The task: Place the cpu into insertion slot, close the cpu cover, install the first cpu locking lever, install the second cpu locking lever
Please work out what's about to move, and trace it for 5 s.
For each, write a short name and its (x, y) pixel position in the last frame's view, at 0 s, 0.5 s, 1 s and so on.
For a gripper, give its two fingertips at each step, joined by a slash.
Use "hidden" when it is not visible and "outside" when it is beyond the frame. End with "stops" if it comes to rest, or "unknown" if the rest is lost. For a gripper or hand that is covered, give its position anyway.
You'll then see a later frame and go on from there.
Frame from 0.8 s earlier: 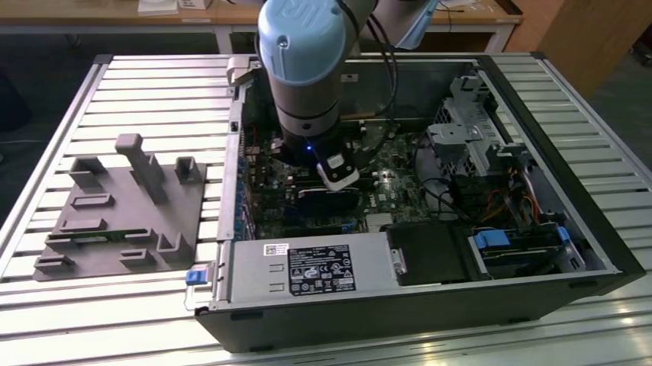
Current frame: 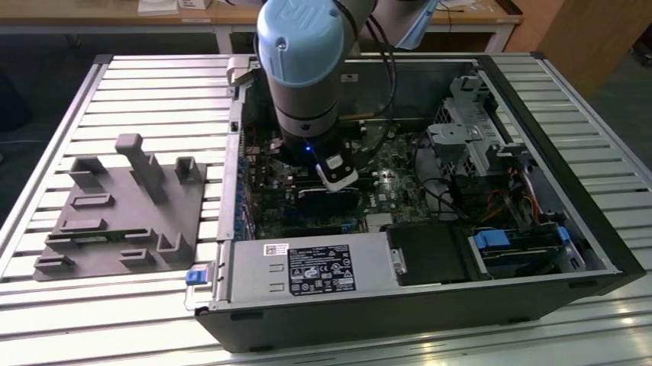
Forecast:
gripper: (315, 176)/(314, 176) (314, 176)/(314, 176) (314, 176)/(314, 176) (314, 177)/(314, 177) (314, 177)/(314, 177) (314, 174)/(314, 174) (315, 167)/(314, 167) (315, 167)/(314, 167) (316, 172)/(315, 172) (322, 172)/(322, 172) (331, 170)/(331, 170)

